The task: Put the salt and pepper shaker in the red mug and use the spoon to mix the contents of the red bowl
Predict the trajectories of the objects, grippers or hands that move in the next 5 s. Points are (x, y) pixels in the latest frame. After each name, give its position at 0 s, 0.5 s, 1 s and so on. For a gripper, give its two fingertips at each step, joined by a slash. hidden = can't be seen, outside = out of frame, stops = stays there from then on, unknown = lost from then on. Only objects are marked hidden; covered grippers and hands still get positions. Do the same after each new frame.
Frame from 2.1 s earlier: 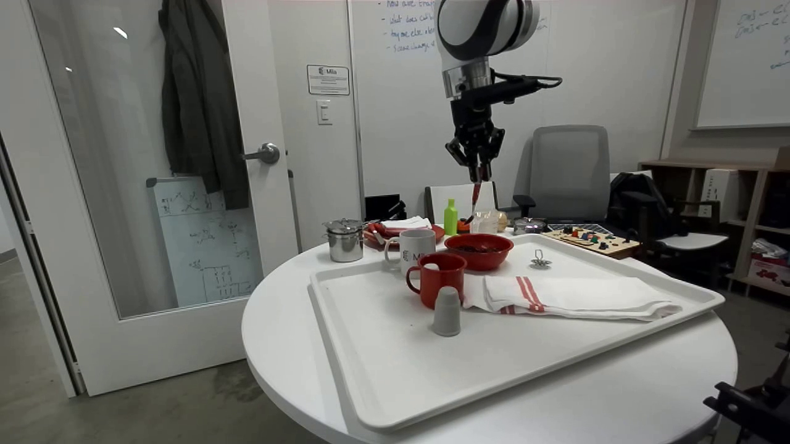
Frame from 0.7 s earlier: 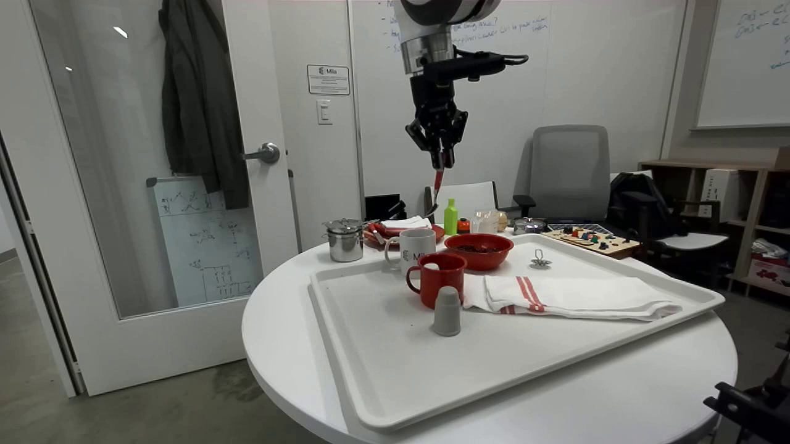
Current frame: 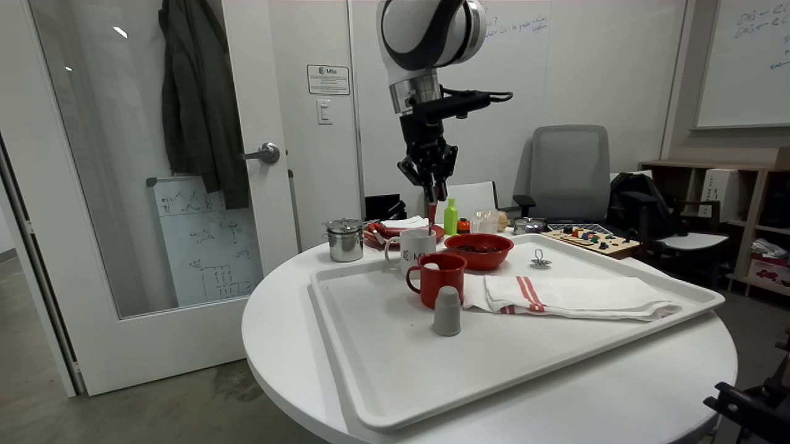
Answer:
gripper: (442, 201)/(435, 204) (436, 217)/(429, 220) (442, 216)/(420, 225) (447, 201)/(414, 215) (449, 172)/(414, 184) (466, 180)/(427, 190) (483, 183)/(441, 192) (493, 216)/(450, 228) (493, 232)/(450, 246) (484, 256)/(441, 272) (483, 271)/(441, 289)

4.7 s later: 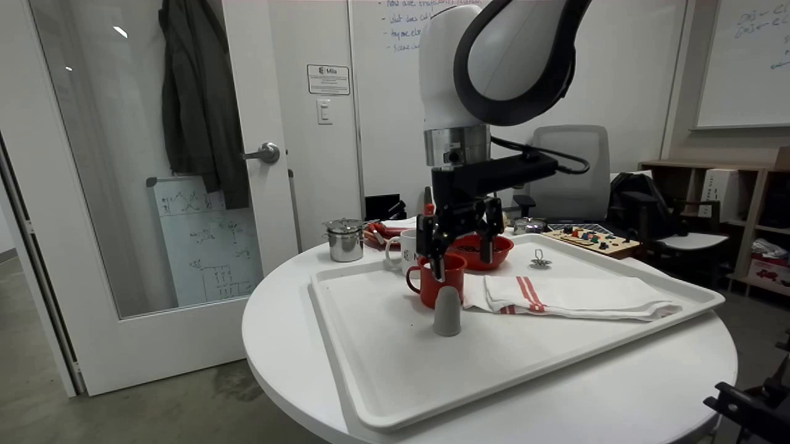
gray shaker: (447, 312) (447, 312) (447, 312) (447, 312) (449, 310) (449, 306) (449, 283) (458, 249) (463, 239) (461, 242) (450, 247)
gripper: (483, 263)/(440, 280) (483, 273)/(442, 291) (476, 279)/(437, 297) (467, 284)/(428, 303) (466, 293)/(434, 309) (460, 299)/(442, 308) (454, 272)/(436, 280) (466, 236)/(448, 243) (474, 227)/(458, 234) (469, 233)/(452, 241) (456, 234)/(440, 241)

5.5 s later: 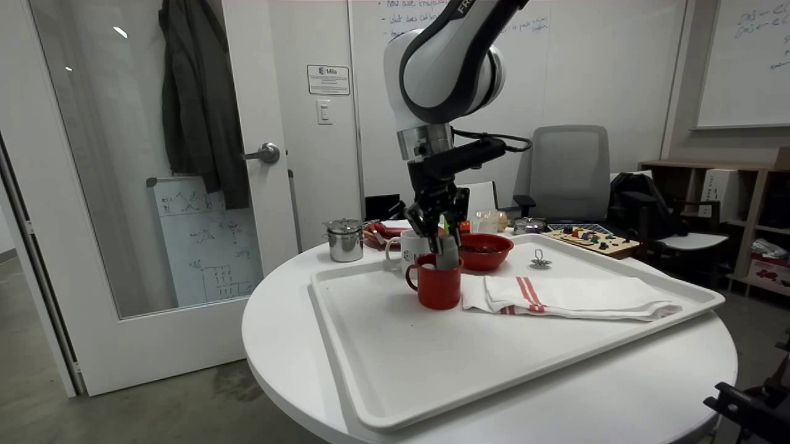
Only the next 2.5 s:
gripper: (455, 246)/(439, 254) (460, 240)/(428, 256) (457, 206)/(420, 219) (483, 163)/(444, 173) (540, 152)/(496, 160) (552, 148)/(507, 156)

